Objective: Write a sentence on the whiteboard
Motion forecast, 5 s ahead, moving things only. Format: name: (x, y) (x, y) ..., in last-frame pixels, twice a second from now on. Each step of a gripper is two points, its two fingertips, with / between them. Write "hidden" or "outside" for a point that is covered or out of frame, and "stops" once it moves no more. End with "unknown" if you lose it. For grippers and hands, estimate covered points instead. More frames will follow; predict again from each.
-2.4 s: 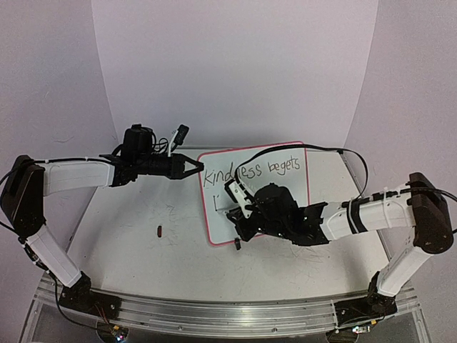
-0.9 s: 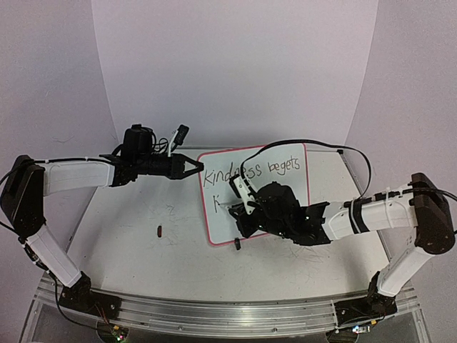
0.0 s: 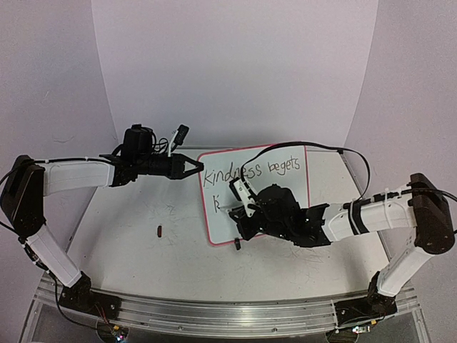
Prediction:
white marker pen: (233, 211) (236, 207) (236, 205) (236, 203) (236, 202) (236, 203) (236, 204) (238, 210) (238, 207) stops
robot's right gripper: (231, 213)/(233, 212) (235, 209)/(237, 207) (234, 201)/(236, 200) (233, 202)/(235, 201) (234, 205)/(236, 203) (235, 205)/(237, 204) (235, 206)/(237, 205) (236, 213)/(238, 212) (237, 210)/(239, 208) (238, 204)/(240, 203) (238, 205)/(240, 204)

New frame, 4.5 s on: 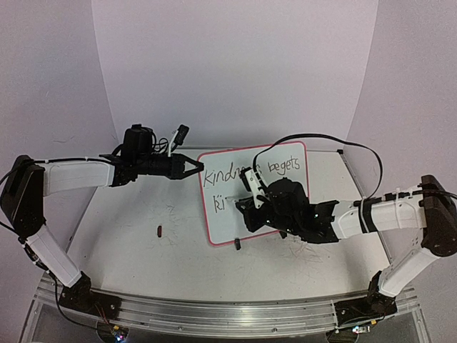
robot's right gripper: (238, 204)/(240, 203) (238, 205)/(240, 204) (238, 210)/(240, 209) (238, 213)/(240, 212) (237, 205)/(239, 204) (238, 202)/(240, 201) (241, 214)/(243, 213) (245, 208)/(247, 207) (246, 205)/(248, 204) (243, 207)/(245, 206) (244, 211)/(246, 210)

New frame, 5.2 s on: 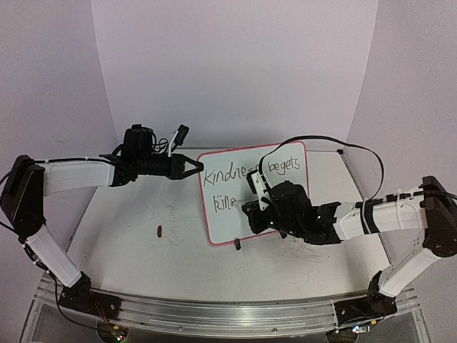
white marker pen: (246, 206) (245, 191) (247, 204) (250, 208) (252, 206) (253, 203) (252, 202) (251, 201) (253, 209) (252, 203) (253, 200)
robot's right gripper: (244, 207)/(246, 206) (244, 193)/(246, 192) (246, 206)/(248, 205) (249, 210)/(251, 209) (254, 202)/(256, 201) (250, 203)/(252, 202) (251, 202)/(253, 201) (251, 201)/(253, 200) (251, 210)/(254, 209) (251, 208)/(253, 207) (251, 201)/(253, 200)

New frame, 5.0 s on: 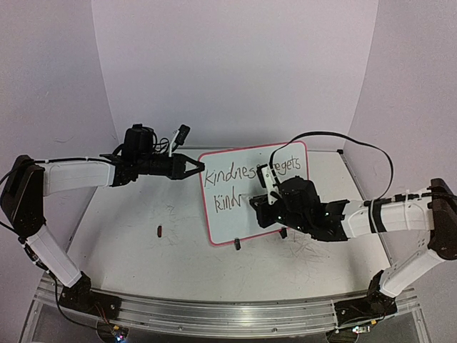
white marker pen: (253, 200) (257, 208) (261, 205) (261, 205) (261, 199) (262, 199) (264, 203) stops
robot's right gripper: (252, 201)/(254, 200) (256, 209)/(258, 208) (259, 206)/(261, 205) (260, 206)/(262, 205) (260, 203)/(263, 202) (259, 199)/(261, 198) (259, 207)/(261, 206) (265, 203)/(267, 202) stops

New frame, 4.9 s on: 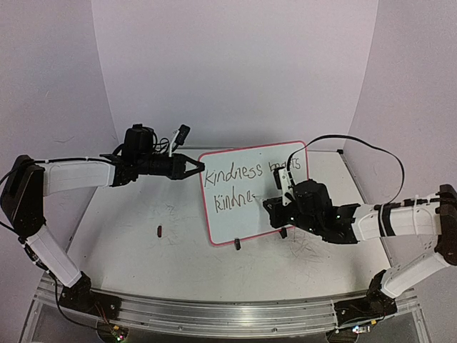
white marker pen: (266, 202) (269, 201) (271, 200) (272, 199) (271, 199) (272, 201) (272, 204) (273, 206) (274, 206) (283, 199) (304, 178)
robot's left gripper: (203, 167)/(204, 168) (203, 167)/(204, 168) (203, 168)/(204, 168) (203, 168)/(204, 168) (203, 168)/(204, 168) (203, 168)/(204, 168) (203, 168)/(204, 168) (203, 168)/(204, 168) (203, 168)/(204, 168) (203, 168)/(204, 168) (192, 162)/(203, 166)
robot's right gripper: (265, 203)/(267, 202) (267, 206)/(269, 206) (267, 203)/(269, 202) (271, 199)/(273, 199) (269, 200)/(271, 199) (270, 201)/(272, 201) (272, 204)/(274, 204) (271, 206)/(273, 205) (274, 203)/(276, 203) (279, 201)/(281, 201) (309, 175)/(311, 175)

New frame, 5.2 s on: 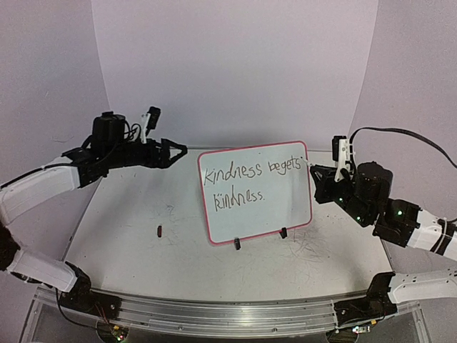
white marker pen: (314, 169) (308, 172) (300, 176) (293, 181) (280, 190) (245, 205) (188, 215) (166, 204) stops
dark red marker cap: (159, 232) (159, 232) (159, 232) (159, 232) (159, 222) (157, 207) (154, 193) (149, 189) stops
robot's left gripper: (168, 149)/(186, 151) (135, 222)/(152, 216) (148, 228)/(161, 226) (157, 229)/(165, 228) (157, 227)/(160, 227) (156, 193)/(159, 192) (148, 187)/(149, 184) stops
robot's right gripper: (312, 169)/(314, 168) (307, 171)/(309, 170) (298, 176)/(299, 175) (289, 183)/(291, 182) (286, 185)/(287, 185) (240, 215)/(242, 213) (168, 217)/(171, 215) (162, 203)/(165, 202) (163, 207)/(165, 206) (163, 206)/(166, 205) (165, 204)/(168, 203)

